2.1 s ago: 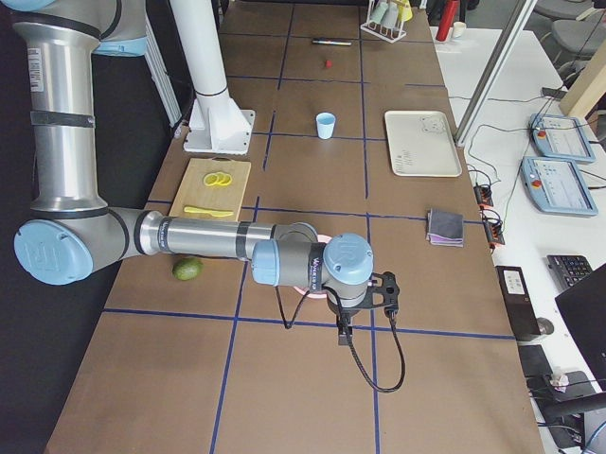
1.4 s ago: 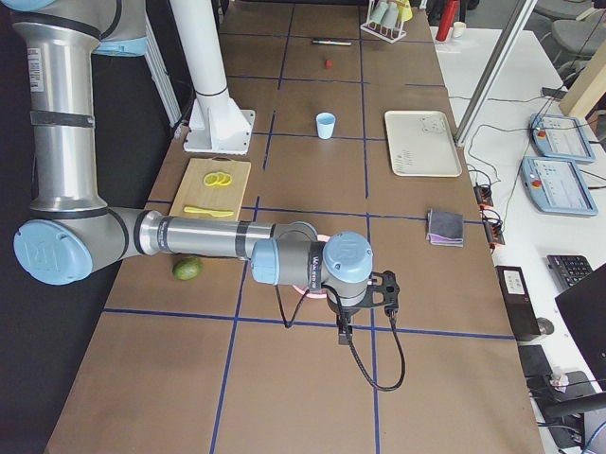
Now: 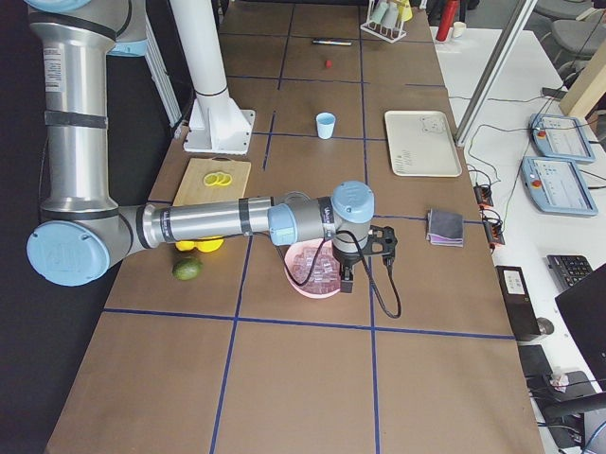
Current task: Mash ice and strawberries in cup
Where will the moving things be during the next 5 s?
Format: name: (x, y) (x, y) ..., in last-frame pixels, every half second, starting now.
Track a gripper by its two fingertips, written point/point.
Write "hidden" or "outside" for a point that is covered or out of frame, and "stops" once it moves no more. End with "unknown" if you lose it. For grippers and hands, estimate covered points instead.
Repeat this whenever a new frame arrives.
clear ice cube: (319, 283) (319, 283) (319, 283) (319, 283) (319, 283) (319, 283) (319, 281) (318, 279) (323, 254) (333, 205) (344, 155)
robot's right gripper: (346, 258)/(346, 289) (337, 253)/(336, 281) (331, 254)/(331, 275) (324, 258)/(324, 278) (319, 263)/(319, 281) (317, 266)/(317, 283) (317, 268)/(317, 285) (317, 271)/(317, 281) (309, 261)/(309, 268) (318, 221)/(318, 227) (342, 153)/(342, 157)

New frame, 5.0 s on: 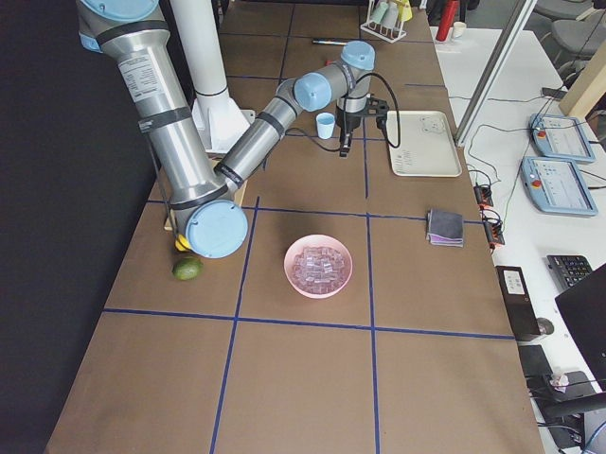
clear ice cube: (344, 155) (324, 119) (321, 114) (319, 114) (320, 116) (321, 117) (322, 117) hidden hidden hidden hidden
robot's right gripper: (342, 152)/(342, 157) (325, 114)/(324, 118) (315, 113)/(315, 116) (319, 112)/(319, 115) (322, 114)/(321, 117) (323, 113)/(322, 117) (324, 109)/(322, 118) (328, 102)/(325, 115) (337, 100)/(333, 115) (331, 132)/(330, 151) (315, 190)/(314, 213)

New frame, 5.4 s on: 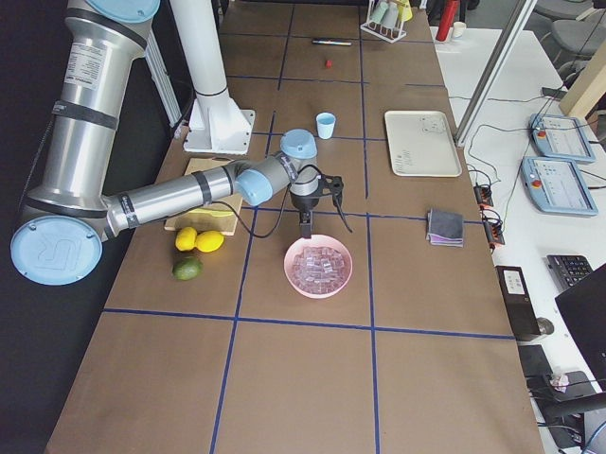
clear ice cube: (309, 263) (309, 263) (309, 262) (310, 261) (312, 259) (317, 244) (334, 191) (343, 146) (336, 117) (331, 115) (327, 115)
robot's right gripper: (309, 224)/(307, 248) (310, 238)/(308, 260) (310, 249)/(309, 266) (309, 254)/(308, 271) (308, 259)/(308, 266) (316, 246)/(315, 252) (338, 191)/(337, 197) (341, 124)/(340, 128) (335, 112)/(334, 116) (328, 114)/(327, 117) (327, 113)/(326, 117)

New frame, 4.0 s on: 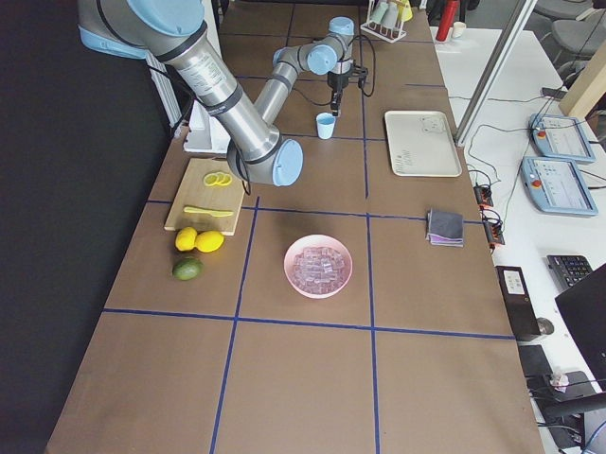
robot's right gripper: (334, 112)/(333, 115) (328, 114)/(327, 117) (327, 113)/(326, 117) (327, 111)/(325, 118) (327, 109)/(325, 118) (328, 104)/(325, 117) (335, 106)/(331, 120) (347, 135)/(345, 153) (337, 190)/(338, 213) (324, 228)/(327, 252) (320, 247)/(325, 271)

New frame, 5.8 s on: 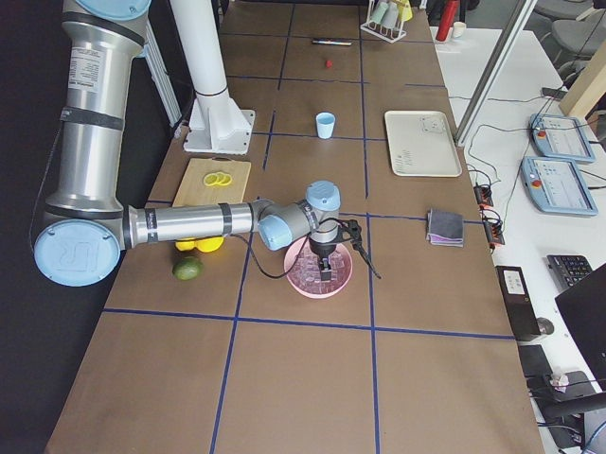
clear ice cube: (326, 277) (326, 274) (327, 272) (328, 265) (328, 241) (334, 192) (336, 148) (327, 128) (322, 118) (321, 118) hidden
robot's right gripper: (320, 259)/(324, 280) (323, 259)/(326, 277) (323, 262)/(326, 279) (325, 265)/(326, 271) (326, 239)/(327, 245) (338, 186)/(339, 191) (331, 136)/(331, 140) (322, 117)/(322, 121) stops

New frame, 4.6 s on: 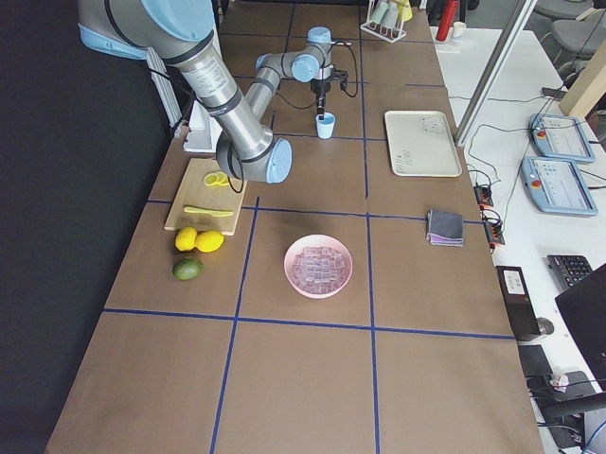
robot's left gripper: outside outside outside outside outside/(339, 1) (336, 19)/(336, 26) (334, 41)/(335, 49) (330, 54)/(331, 62) (328, 57)/(328, 65) stops
robot's right gripper: (321, 116)/(321, 119) (322, 113)/(321, 120) (323, 107)/(321, 120) (328, 100)/(326, 113) (338, 96)/(337, 110) (354, 108)/(356, 124) (361, 133)/(366, 153) (359, 142)/(365, 162) stops

